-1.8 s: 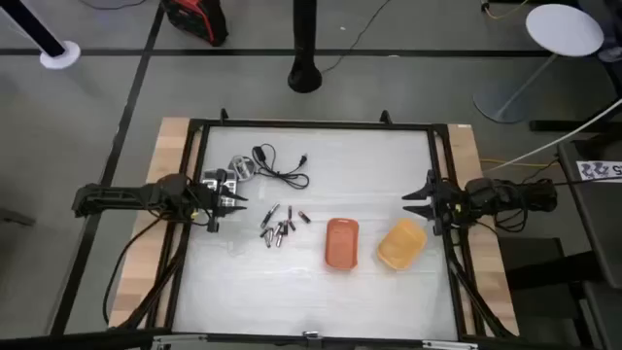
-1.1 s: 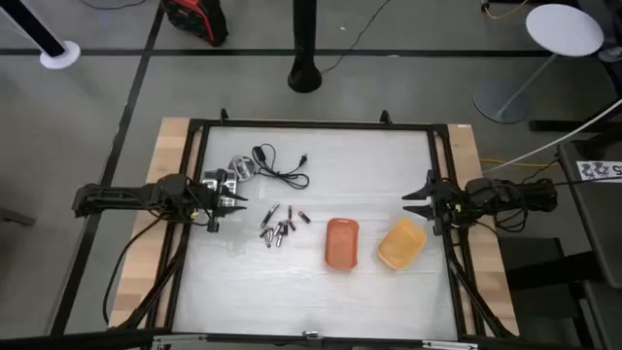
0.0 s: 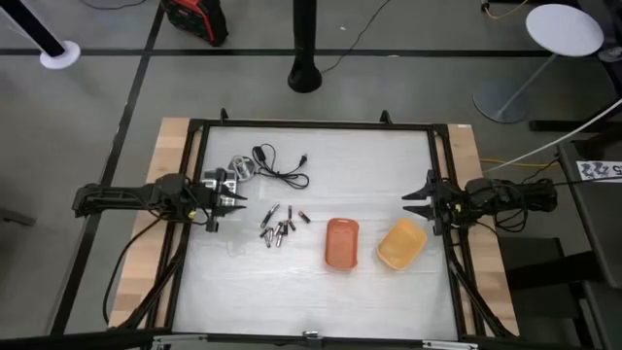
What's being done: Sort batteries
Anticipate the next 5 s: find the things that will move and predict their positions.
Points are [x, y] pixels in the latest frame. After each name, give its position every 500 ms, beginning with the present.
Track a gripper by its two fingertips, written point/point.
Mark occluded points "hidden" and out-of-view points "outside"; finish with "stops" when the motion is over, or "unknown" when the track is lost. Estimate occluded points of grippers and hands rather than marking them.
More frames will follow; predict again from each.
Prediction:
robot's left gripper: [248, 201]/[247, 207] [242, 194]/[242, 200] [240, 178]/[239, 184] [270, 190]/[270, 196] [265, 210]/[267, 214] [261, 223]/[263, 227] [262, 223]/[265, 227] stops
robot's right gripper: [403, 207]/[402, 199] [404, 203]/[403, 196] [407, 190]/[407, 182] [384, 188]/[385, 180] [359, 195]/[362, 187] [349, 197]/[351, 189] stops

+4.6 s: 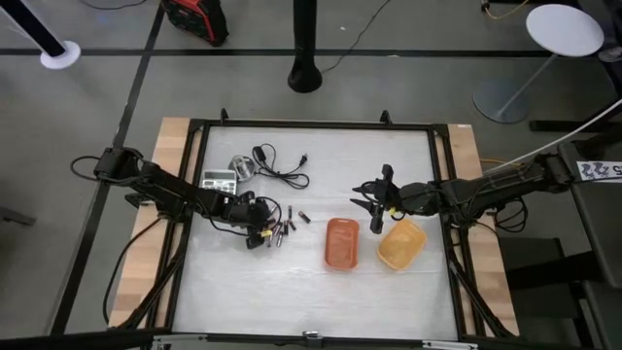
black and copper battery: hidden hidden hidden [321, 220] [339, 239] [338, 240] stops
robot's left gripper: [266, 223]/[267, 227] [268, 223]/[268, 226] [289, 220]/[290, 223] [323, 226]/[324, 229] [335, 239]/[334, 242] [334, 239]/[334, 243] [337, 232]/[337, 243] [302, 218]/[302, 228] [267, 206]/[271, 214] [253, 206]/[259, 213] [248, 206]/[254, 213]
robot's right gripper: [350, 198]/[353, 190] [350, 198]/[353, 190] [350, 198]/[353, 190] [351, 198]/[353, 189] [351, 198]/[353, 189] [351, 198]/[353, 189] [350, 198]/[352, 189] [330, 206]/[332, 199] [307, 219]/[310, 212] stops

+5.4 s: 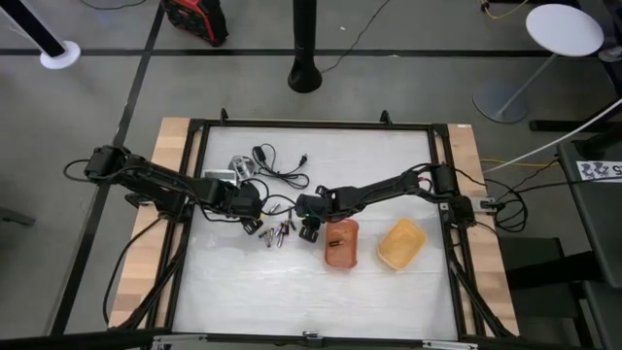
silver and black battery: [273, 209] [273, 209] [273, 209] [273, 209] hidden hidden hidden hidden [328, 205] [377, 225] [397, 243]
robot's left gripper: [248, 206]/[254, 213] [248, 206]/[254, 213] [247, 207]/[252, 214] [247, 207]/[253, 214] [268, 204]/[273, 211] [269, 207]/[274, 215] [271, 211]/[273, 213] [280, 211]/[281, 212] [319, 208]/[320, 210] [378, 226]/[378, 229] [392, 242]/[393, 246]
robot's right gripper: [304, 220]/[306, 214] [305, 218]/[305, 217] [307, 213]/[307, 213] [328, 226]/[328, 225] [340, 242]/[340, 240] [340, 246]/[340, 237] [356, 230]/[355, 223] [367, 192]/[369, 184] [395, 171]/[400, 165] [402, 168]/[407, 162] [407, 168]/[412, 162]

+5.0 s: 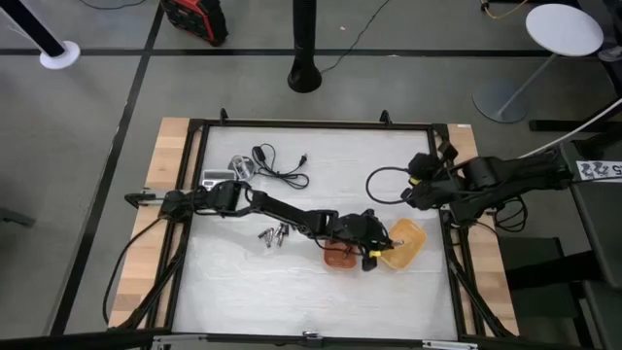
silver and black battery: [397, 243] [391, 254] stops
black and copper battery: [265, 232] [265, 232] [265, 232] hidden hidden hidden hidden hidden hidden [328, 230] [336, 236]
robot's left gripper: [392, 242]/[393, 246] [389, 241]/[389, 251] [320, 228]/[320, 239] [273, 224]/[275, 234] [250, 228]/[254, 237] [260, 228]/[264, 237] [257, 227]/[260, 236] [261, 233]/[262, 234] [276, 231]/[276, 232] [325, 231]/[325, 233] [333, 235]/[333, 240]
robot's right gripper: [407, 168]/[412, 162] [400, 172]/[406, 166] [363, 198]/[364, 190] [332, 214]/[332, 206] [321, 217]/[320, 209] [319, 220]/[317, 212] [319, 221]/[318, 214] [320, 222]/[319, 214] [325, 223]/[324, 216] [333, 219]/[331, 212] [334, 210]/[334, 202]

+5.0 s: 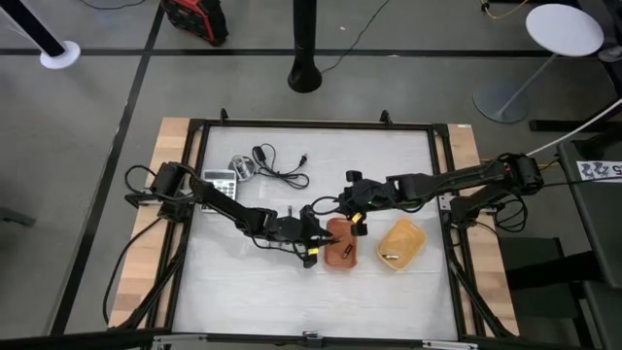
black and copper battery: [335, 241] [338, 260] stops
silver and black battery: [280, 238] hidden [280, 238] hidden hidden hidden hidden hidden [328, 231] [372, 227] [391, 233]
robot's left gripper: [333, 235]/[333, 240] [304, 225]/[305, 233] [270, 236]/[274, 242] [277, 242]/[282, 247] [279, 239]/[284, 245] [279, 239]/[281, 240] [279, 241]/[281, 242] [288, 242]/[289, 244] [322, 227]/[323, 229] [372, 224]/[373, 227] [395, 239]/[395, 243]
robot's right gripper: [334, 210]/[334, 202] [324, 215]/[322, 207] [314, 227]/[311, 221] [307, 228]/[303, 221] [303, 226]/[299, 219] [305, 227]/[302, 220] [310, 228]/[307, 222] [326, 211]/[323, 204] [357, 189]/[356, 181] [378, 175]/[378, 166] [379, 175]/[380, 167]

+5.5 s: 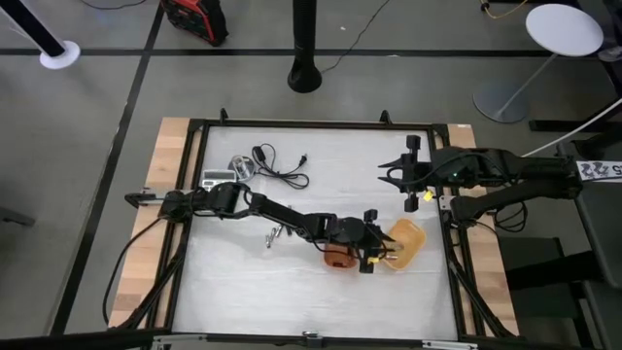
robot's left gripper: [394, 242]/[394, 249] [372, 230]/[372, 238] [317, 236]/[317, 243] [276, 222]/[278, 229] [255, 218]/[258, 224] [255, 216]/[258, 222] [261, 219]/[265, 224] [265, 238]/[270, 242] [266, 237]/[271, 240] [266, 239]/[271, 242] [265, 242]/[271, 245]
robot's right gripper: [379, 176]/[380, 167] [362, 186]/[362, 178] [327, 199]/[325, 191] [297, 206]/[297, 198] [288, 206]/[292, 201] [291, 208]/[296, 205] [291, 210]/[296, 206] [292, 213]/[295, 208] [309, 195]/[312, 189] [355, 166]/[359, 159] [405, 151]/[411, 145]

